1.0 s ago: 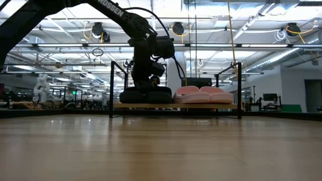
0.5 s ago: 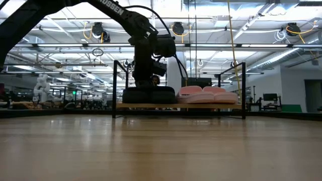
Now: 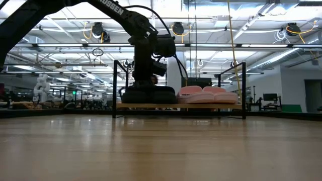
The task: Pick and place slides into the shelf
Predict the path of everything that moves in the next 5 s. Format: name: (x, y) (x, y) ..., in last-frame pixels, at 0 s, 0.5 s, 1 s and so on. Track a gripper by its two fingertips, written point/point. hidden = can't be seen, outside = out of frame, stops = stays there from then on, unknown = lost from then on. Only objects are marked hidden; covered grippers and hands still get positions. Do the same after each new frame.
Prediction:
robot's left gripper: (143, 92)/(143, 95) (142, 92)/(143, 95) (143, 89)/(144, 96) (144, 81)/(146, 89) (139, 38)/(146, 41) outside (75, 6)/outside (97, 24)/(94, 8) (94, 34)/(90, 19) (91, 47)/(86, 33) (90, 60)/(85, 48)
robot's right gripper: outside outside outside outside outside outside outside (252, 3)/(250, 9) outside (263, 15)/(260, 22) (255, 34)/(252, 39)

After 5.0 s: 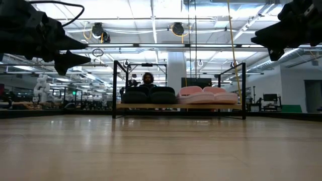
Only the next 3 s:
robot's left gripper: (90, 59)/(85, 47) (89, 68)/(85, 58) stops
robot's right gripper: (256, 33)/(252, 38) (251, 49)/(248, 54) (252, 53)/(249, 57) (252, 50)/(249, 55) stops

